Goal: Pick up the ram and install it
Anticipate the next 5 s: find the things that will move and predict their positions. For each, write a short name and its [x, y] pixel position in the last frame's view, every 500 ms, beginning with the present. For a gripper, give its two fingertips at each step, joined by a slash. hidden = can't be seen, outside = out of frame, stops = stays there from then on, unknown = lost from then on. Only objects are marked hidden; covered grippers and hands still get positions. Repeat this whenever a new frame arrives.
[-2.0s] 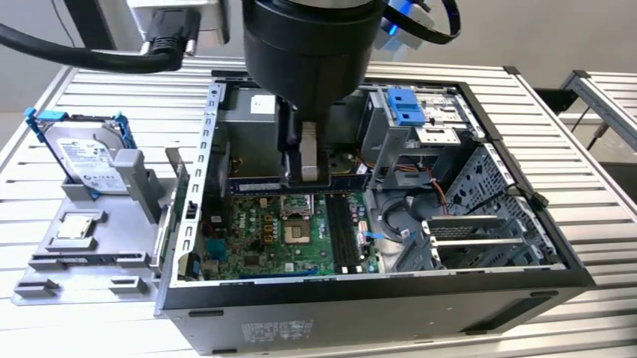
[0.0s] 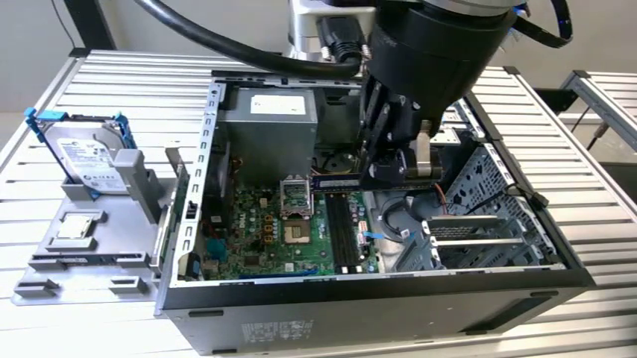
RAM stick: [377, 180] [391, 180] [405, 179] [419, 179] [421, 177] [416, 168] [407, 155] [398, 140] [392, 131] [389, 125] [386, 118]
gripper: [382, 184]/[380, 179] [396, 183]/[394, 178] [409, 183]/[407, 178] [422, 182]/[420, 177] [424, 180]/[422, 175] [418, 171]/[416, 166] [408, 157]/[407, 153] [397, 141]/[396, 137] [391, 131]/[390, 127] [387, 125]/[386, 121] [383, 119]/[383, 115]

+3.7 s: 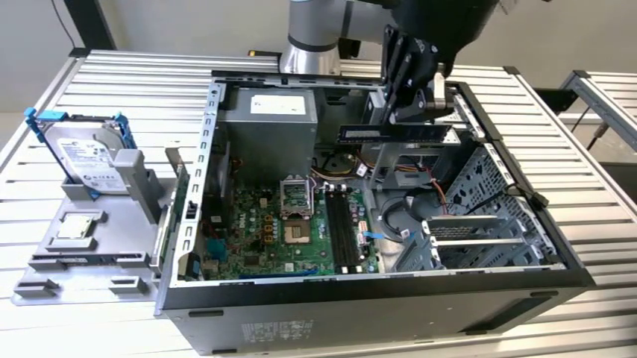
RAM stick: [394, 134] [391, 128] [388, 122] [385, 116] stops
gripper: [393, 135]/[392, 131] [389, 129]/[389, 125] [385, 123]/[385, 119] [382, 116]/[381, 112] stops

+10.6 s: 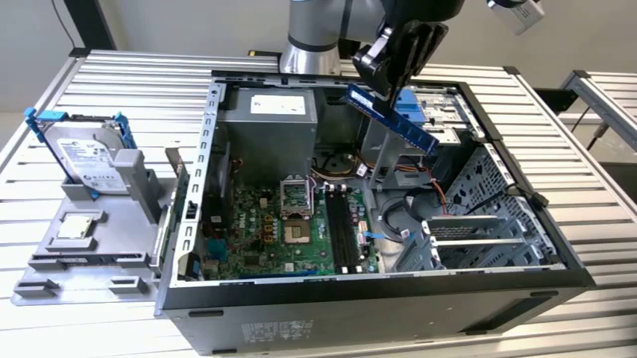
RAM stick: [393, 119] [392, 121] [391, 122] [390, 124] [389, 125] [389, 126] [386, 126] [381, 126] [380, 126] [379, 130] [378, 134]
gripper: [381, 114]/[384, 112] [381, 115]/[384, 113] [381, 116]/[384, 114] [381, 116]/[385, 115] [381, 116]/[385, 115] [381, 117]/[385, 116] [379, 118]/[383, 117] [376, 118]/[380, 117] [375, 119]/[379, 118] [374, 122]/[378, 121] [372, 126]/[376, 125]

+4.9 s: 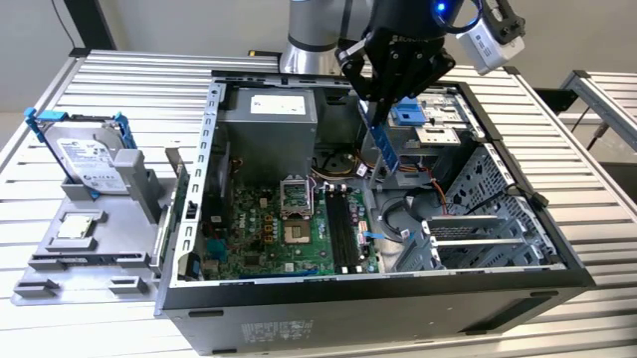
RAM stick: [378, 133] [377, 138] [376, 142] [375, 145] [375, 148] [374, 150] [374, 152] [374, 153] stops
gripper: [372, 125]/[376, 124] [372, 130]/[376, 129] [370, 134]/[374, 133] [370, 137]/[374, 136] [370, 140]/[374, 139] [369, 142]/[373, 141] [369, 144]/[373, 143] [369, 145]/[373, 144] stops

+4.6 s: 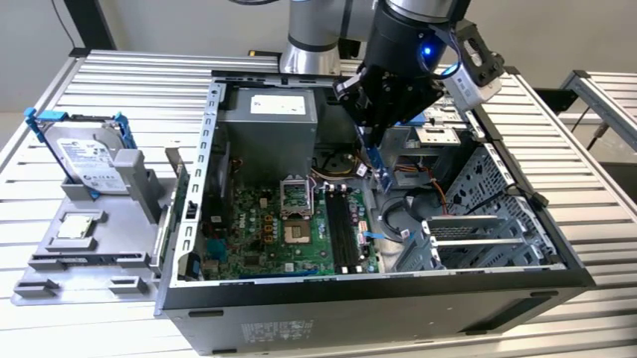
RAM stick: [373, 155] [373, 158] [372, 161] [371, 164] [370, 167] [368, 170] [365, 174] [366, 179] [366, 183] [366, 187] [364, 191]
gripper: [368, 147]/[372, 146] [367, 150]/[371, 149] [366, 152]/[370, 151] [365, 155]/[369, 154] [364, 158]/[368, 157] [363, 161]/[366, 160] [360, 165]/[364, 164] [361, 170]/[365, 169] [361, 174]/[365, 173] [361, 178]/[365, 177] [360, 182]/[364, 181]

